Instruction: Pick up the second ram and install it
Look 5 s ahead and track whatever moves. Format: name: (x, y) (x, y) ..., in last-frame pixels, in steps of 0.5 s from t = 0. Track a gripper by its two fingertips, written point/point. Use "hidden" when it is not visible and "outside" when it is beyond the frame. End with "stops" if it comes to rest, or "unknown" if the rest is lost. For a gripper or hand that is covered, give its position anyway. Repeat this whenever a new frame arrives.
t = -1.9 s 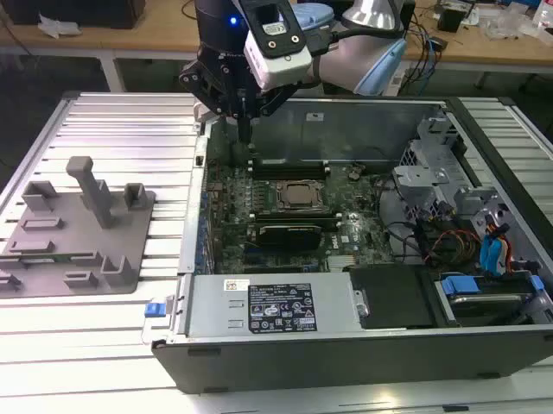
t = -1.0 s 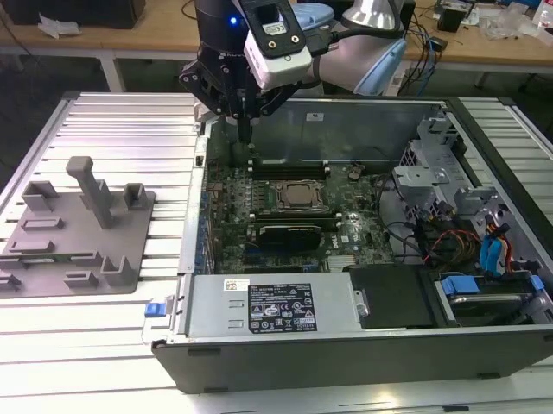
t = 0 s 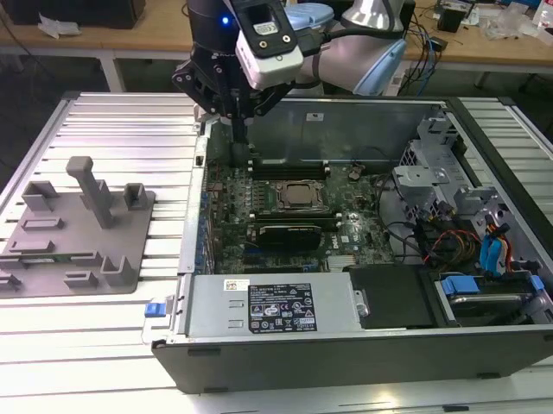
gripper: (237, 153)/(237, 153) (236, 153)/(236, 153) (231, 153)/(231, 153) (226, 153)/(226, 153) (216, 153)/(216, 153) (202, 154)/(202, 154) (190, 154)/(190, 154) (176, 154)/(176, 154) (160, 154)/(160, 154) (145, 154)/(145, 154) (133, 154)/(133, 154)

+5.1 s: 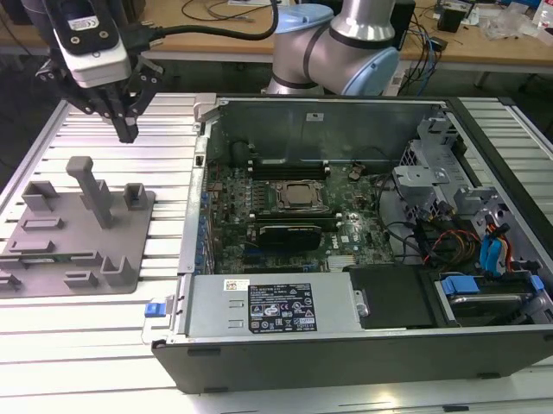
gripper: (132, 154)/(132, 154) (121, 154)/(121, 154) (106, 154)/(106, 154) (97, 154)/(97, 154) (85, 155)/(85, 155) (71, 156)/(71, 156) (57, 162)/(57, 162) (46, 168)/(46, 168) (39, 173)/(39, 173) (34, 176)/(34, 176) (28, 179)/(28, 179)

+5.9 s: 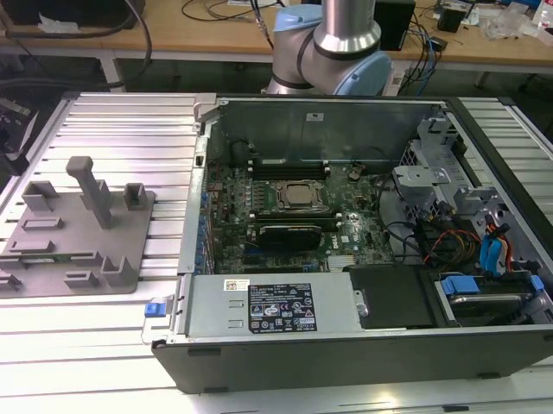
gripper: (20, 185)/(20, 185) (15, 193)/(15, 193) (15, 193)/(15, 193) (15, 193)/(15, 193) (15, 193)/(15, 193) (14, 193)/(14, 193) (13, 192)/(13, 192) (12, 193)/(12, 193) (11, 194)/(11, 194) (9, 196)/(9, 196) (9, 198)/(9, 198)

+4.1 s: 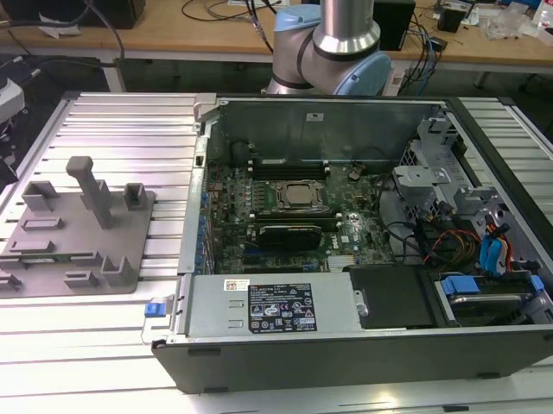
gripper: (11, 195)/(11, 195) (9, 197)/(9, 197) (9, 199)/(9, 199) (8, 201)/(8, 201) (9, 203)/(9, 203) (10, 205)/(10, 205) (12, 208)/(12, 208) (12, 225)/(12, 225) (14, 235)/(14, 235) (20, 244)/(20, 244) (23, 247)/(23, 247)

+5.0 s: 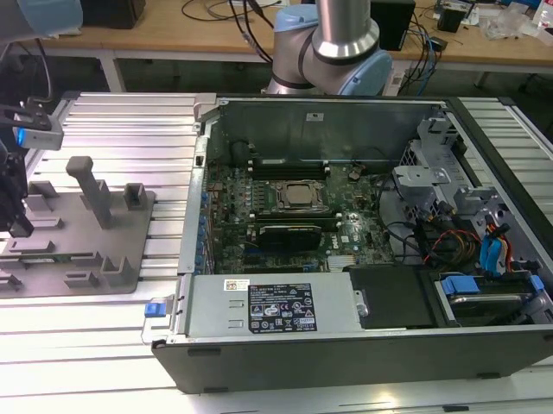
gripper: (23, 247)/(23, 247) (26, 251)/(26, 251) (29, 256)/(29, 256) (34, 261)/(34, 261) (34, 264)/(34, 264) (33, 264)/(33, 264) (34, 262)/(32, 267) (37, 263)/(33, 274) stops

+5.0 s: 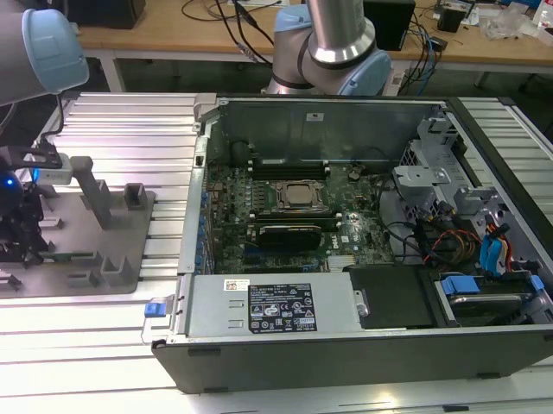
green RAM stick: (47, 258) (46, 257) (46, 257) (46, 257) (46, 256) (43, 252) (36, 240) (30, 230) (20, 216) (11, 199) (3, 181)
gripper: (38, 265)/(34, 275) (37, 267)/(35, 272) (36, 269)/(36, 269) (35, 268)/(35, 268) (35, 268)/(35, 268) (32, 265)/(32, 265) (25, 255)/(25, 255) (16, 244)/(16, 244) (4, 230)/(4, 230) outside outside

